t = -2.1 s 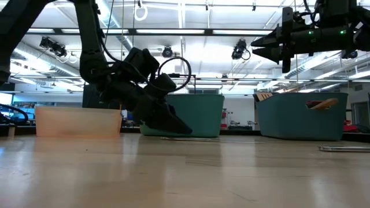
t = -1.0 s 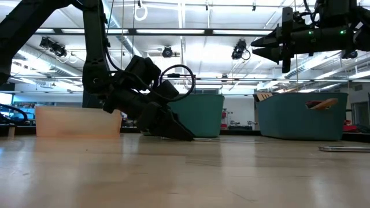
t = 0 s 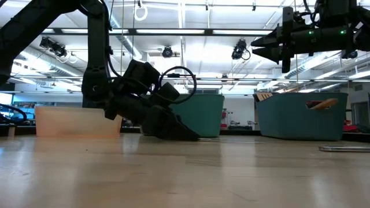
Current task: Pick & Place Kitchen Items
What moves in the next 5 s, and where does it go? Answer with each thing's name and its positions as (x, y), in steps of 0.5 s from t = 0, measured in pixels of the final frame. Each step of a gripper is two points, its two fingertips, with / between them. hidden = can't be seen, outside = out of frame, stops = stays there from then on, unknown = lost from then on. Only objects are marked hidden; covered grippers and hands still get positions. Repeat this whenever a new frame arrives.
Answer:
thin metal utensil: (188, 139) (188, 139) (188, 139) (188, 139) (188, 139) (188, 139) (187, 137) (188, 128) (189, 112) (182, 87) (174, 82)
robot's left gripper: (191, 154)/(190, 155) (192, 155)/(190, 156) (191, 155)/(191, 156) (192, 154)/(192, 154) (193, 152)/(192, 152) (194, 146)/(194, 146) (196, 143)/(195, 143) (198, 131)/(197, 131) (200, 114)/(200, 114) (192, 84)/(191, 83) (179, 78)/(179, 77)

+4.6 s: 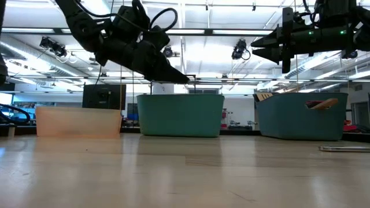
thin metal utensil: (180, 81) (172, 82) (165, 83) (162, 85) (160, 89) hidden hidden hidden hidden hidden hidden
robot's left gripper: (189, 82)/(188, 81) (178, 77)/(178, 76) (171, 82)/(171, 81) (166, 81)/(166, 81) (165, 87)/(166, 87) (176, 96)/(176, 95) (175, 97)/(176, 96) (178, 94)/(180, 92) (191, 78)/(192, 74) (197, 75)/(196, 71) (196, 77)/(196, 72)
robot's right gripper: (250, 46)/(251, 53) (250, 47)/(251, 54) (250, 47)/(251, 54) (250, 47)/(251, 54) (250, 47)/(251, 54) (250, 49)/(252, 56) (250, 50)/(252, 57) (250, 50)/(252, 57) (250, 52)/(251, 60) (263, 48)/(260, 59) (295, 52)/(289, 67)

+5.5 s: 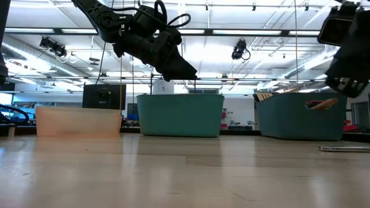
robot's right gripper: (334, 58)/(325, 75) (339, 85)/(332, 96) (335, 104)/(330, 111) (335, 119)/(330, 125) (350, 138)/(342, 142) (351, 149)/(342, 151) (353, 156)/(343, 156) (351, 158)/(343, 157) (336, 155)/(331, 155) (334, 156)/(329, 155) (332, 156)/(329, 155)

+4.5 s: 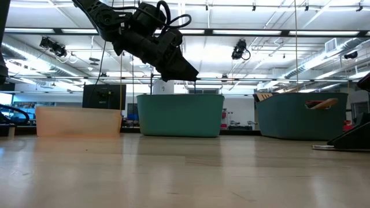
robot's left gripper: (196, 79)/(197, 74) (196, 79)/(197, 74) (196, 79)/(197, 74) (196, 79)/(197, 74) (196, 79)/(197, 74) (196, 79)/(197, 74) (196, 79)/(197, 74) (197, 77)/(198, 73) (217, 67)/(218, 62) (259, 85)/(261, 80) (295, 114)/(299, 111)
robot's right gripper: (334, 156)/(329, 155) (332, 156)/(329, 155) (329, 154)/(327, 154) (328, 152)/(326, 152) (331, 153)/(329, 153) (334, 153)/(332, 153) (335, 147)/(334, 147) (331, 135)/(330, 136) (322, 111)/(321, 111) (315, 93)/(314, 94) (315, 91)/(314, 93)

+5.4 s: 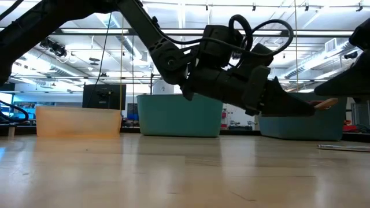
silver table knife: (354, 148) (354, 148) (354, 148) (354, 148) (354, 148) (356, 148) (356, 149) (356, 148) (355, 139) (350, 127) (337, 118)
robot's left gripper: (309, 113)/(314, 111) (322, 121)/(330, 121) (343, 145)/(352, 148) (338, 147)/(347, 150) (339, 170)/(348, 175) (351, 178)/(356, 180) (353, 167)/(358, 168) (349, 152)/(354, 154) (347, 130)/(352, 130) (334, 133)/(337, 133) (317, 105)/(318, 103)
robot's right gripper: (315, 90)/(314, 91) (314, 87)/(313, 88) (315, 86)/(314, 88) (315, 85)/(314, 86) (314, 81)/(313, 82) stops

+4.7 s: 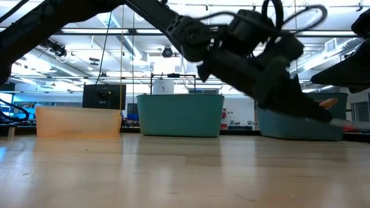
silver table knife: (346, 124) (330, 113) (280, 99) (231, 86) (199, 78) (185, 81) (178, 88) hidden hidden hidden hidden
robot's left gripper: (329, 119)/(331, 119) (294, 104)/(294, 103) (236, 81)/(234, 78) (192, 79)/(190, 77) (168, 73)/(167, 71) (161, 75)/(161, 74) (160, 87)/(160, 87) (158, 94)/(159, 93) (157, 96)/(160, 92) (153, 72)/(149, 62) (127, 66)/(122, 55)
robot's right gripper: (312, 79)/(311, 80) (312, 80)/(311, 81) (312, 81)/(311, 82) (311, 80)/(310, 81) (311, 79)/(310, 80) (305, 79)/(305, 80) (296, 79)/(296, 80) (291, 78)/(292, 80) (291, 77)/(291, 78) (282, 79)/(282, 81) (274, 67)/(274, 68)

